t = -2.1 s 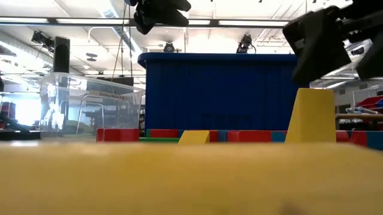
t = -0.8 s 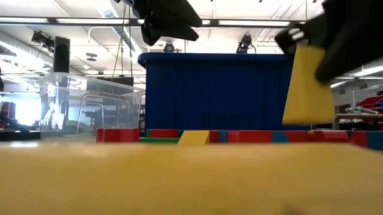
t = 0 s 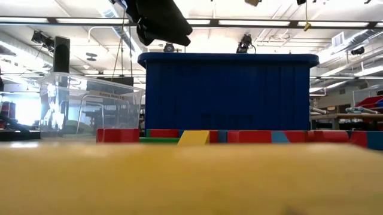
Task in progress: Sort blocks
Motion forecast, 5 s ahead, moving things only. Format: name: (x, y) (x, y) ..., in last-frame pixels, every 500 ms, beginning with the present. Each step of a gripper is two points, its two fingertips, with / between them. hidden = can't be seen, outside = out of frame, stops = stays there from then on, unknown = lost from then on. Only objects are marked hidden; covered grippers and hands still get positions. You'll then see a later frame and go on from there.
yellow wedge block: (253, 1) (263, 29) hidden hidden hidden hidden hidden hidden hidden hidden hidden
yellow wedge block: (193, 145) (193, 145) (193, 145) (193, 145) (193, 145) (194, 145) (203, 145) (222, 145) (229, 143) (227, 133) (226, 104)
red cube block: (250, 149) (250, 149) (250, 149) (250, 149) (250, 149) (250, 149) (250, 149) (264, 149) (270, 149) (279, 149) (285, 149)
blue wedge block: (285, 149) (285, 149) (285, 149) (285, 149) (285, 149) (285, 149) (285, 149) (300, 149) (305, 149) (315, 150) (322, 150)
blue cube block: (238, 145) (238, 145) (238, 145) (238, 145) (238, 145) (238, 145) (238, 145) (247, 145) (250, 145) (253, 145) (256, 145)
robot's left gripper: (189, 43)/(191, 32) (190, 42)/(191, 32) (189, 43)/(191, 33) (190, 42)/(193, 31) (194, 54)/(193, 39) (195, 123)/(189, 128) (199, 139)/(193, 144) (220, 151)/(216, 156) (229, 157)/(232, 157) (247, 151)/(247, 150) (230, 94)/(230, 94)
robot's right gripper: outside (263, 26)/(264, 26) (262, 66)/(263, 66) (260, 47)/(267, 49) (290, 0)/(287, 17) (279, 14)/(276, 28) (268, 37)/(266, 48) (269, 33)/(266, 45) (270, 34)/(267, 45) (270, 33)/(267, 45) (273, 31)/(269, 43)

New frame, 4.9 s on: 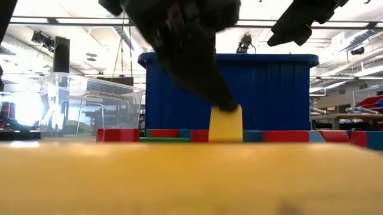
yellow wedge block: (226, 124) (228, 23) hidden hidden hidden hidden hidden hidden (235, 26) (254, 48) hidden
robot's left gripper: (232, 109)/(232, 109) (230, 12)/(230, 12) outside outside outside outside outside outside outside (162, 32)/(164, 17) (165, 31)/(168, 15)
robot's right gripper: (273, 31)/(269, 43) (255, 5)/(252, 20) outside outside outside outside outside outside (210, 1)/(213, 12) (247, 51)/(253, 52) (257, 60)/(267, 61)

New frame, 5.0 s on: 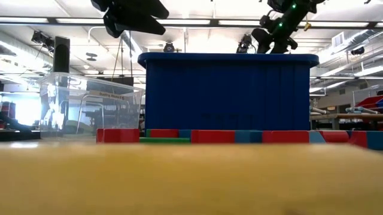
flat yellow block: hidden hidden hidden hidden hidden hidden hidden (236, 5) (265, 35) hidden hidden
red cube block: (285, 149) (285, 149) (285, 149) (285, 149) (288, 149) (297, 149) stops
blue wedge block: (322, 150) (322, 150) (322, 150) (322, 150) (324, 150) (332, 150) stops
robot's left gripper: (165, 31)/(168, 15) (168, 28)/(169, 10) (167, 30)/(168, 12) (168, 29)/(169, 10) (169, 28)/(172, 8) (169, 28)/(172, 8) (175, 16)/outside (176, 16)/outside (177, 14)/outside (176, 14)/outside (177, 7)/outside
robot's right gripper: (257, 60)/(267, 61) (255, 21)/(258, 35) outside (239, 1)/(220, 36) (263, 71)/(229, 95) (246, 172)/(229, 163) (233, 121)/(224, 121) (233, 7)/(235, 8) (257, 37)/(262, 37) (256, 73)/(264, 72) (258, 20)/(262, 29)

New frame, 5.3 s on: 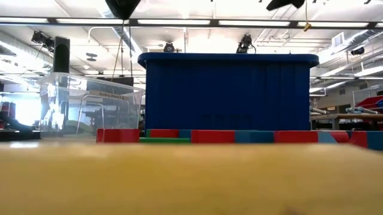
yellow cylinder block: (191, 182) (191, 182) (191, 181) (191, 180) (195, 179) (275, 176) (348, 169) hidden hidden hidden hidden
robot's left gripper: outside (197, 26)/outside (158, 63)/outside (152, 112)/outside (135, 205)/outside (183, 142)/(160, 144) (329, 60)/(322, 64) outside (355, 113)/(365, 123) (320, 56)/(334, 44) (298, 64)/(315, 50)
robot's right gripper: outside/(269, 9) outside outside outside outside outside outside outside outside outside outside

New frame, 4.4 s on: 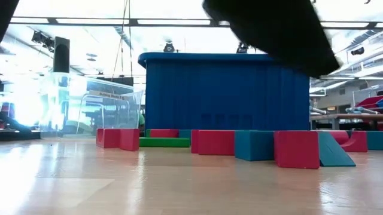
robot's left gripper: (317, 69)/(328, 64) (299, 63)/(315, 49) (301, 62)/(323, 45) (304, 60)/(335, 35) (230, 6)/outside (181, 5)/(182, 3) (195, 54)/(193, 53) (233, 45)/(234, 42) (240, 11)/(241, 5) outside outside
robot's right gripper: outside outside outside outside outside outside/(291, 5) (261, 43)/(266, 44) (257, 67)/(268, 71) (270, 18)/(279, 32) (267, 0)/(271, 17) outside/(258, 16)

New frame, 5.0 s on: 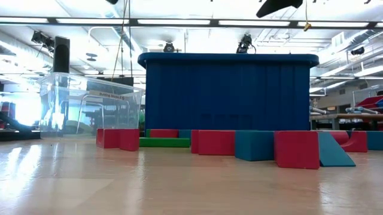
red arch block: (109, 138) (109, 138) (109, 138) (109, 138) (111, 138) (122, 107) hidden hidden hidden hidden hidden
robot's left gripper: outside (150, 19)/(150, 12) (126, 88)/(128, 85) (117, 122)/(119, 125) (114, 141)/(115, 146) (124, 107)/(124, 108) outside (198, 26)/(199, 25) (185, 60)/(189, 61) (183, 25)/(188, 23) (161, 17)/(159, 12)
robot's right gripper: outside/(258, 16) (248, 21)/(251, 36) (235, 37)/(240, 46) (267, 40)/(270, 58) (301, 49)/(297, 81) (300, 42)/(293, 79) (296, 47)/(291, 80) (289, 63)/(289, 91) (281, 78)/(285, 102) (278, 83)/(283, 106) (281, 79)/(285, 105)

